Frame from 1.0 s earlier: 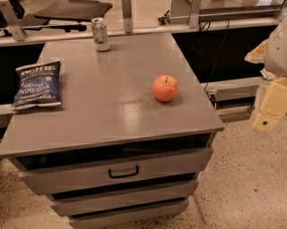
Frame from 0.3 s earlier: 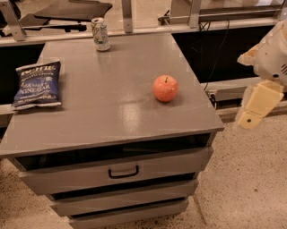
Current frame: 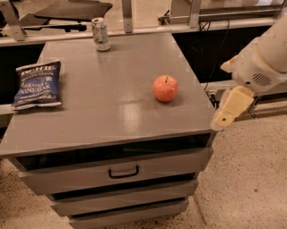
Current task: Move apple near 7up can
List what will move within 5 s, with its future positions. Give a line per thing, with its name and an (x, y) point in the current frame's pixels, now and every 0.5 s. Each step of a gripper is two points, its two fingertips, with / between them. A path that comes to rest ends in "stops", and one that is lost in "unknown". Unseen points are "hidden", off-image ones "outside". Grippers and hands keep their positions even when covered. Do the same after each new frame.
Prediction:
red apple: (165, 89) (165, 89) (165, 89) (163, 90) (165, 83) (170, 73) (175, 63) (158, 51) (141, 38) (120, 31) (104, 35)
robot gripper with yellow fingers: (217, 127)/(222, 67) (188, 118)/(201, 68) (168, 110)/(184, 68) (158, 104)/(168, 79) (158, 95)/(165, 76) (163, 85)/(170, 66) (167, 75)/(175, 56) (150, 63)/(158, 44) (134, 51)/(141, 33) (114, 43)/(121, 26) (99, 47)/(104, 30)

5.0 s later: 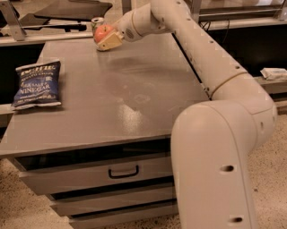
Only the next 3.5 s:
red apple: (104, 35) (104, 42) (111, 44) (113, 43) (111, 46) stops
robot gripper with yellow fingers: (99, 47)/(104, 30) (99, 52)/(104, 36) (104, 52)/(111, 38) (106, 51)/(113, 36) (104, 53)/(110, 38) (100, 57)/(109, 35) (106, 56)/(117, 33) (114, 54)/(126, 32)

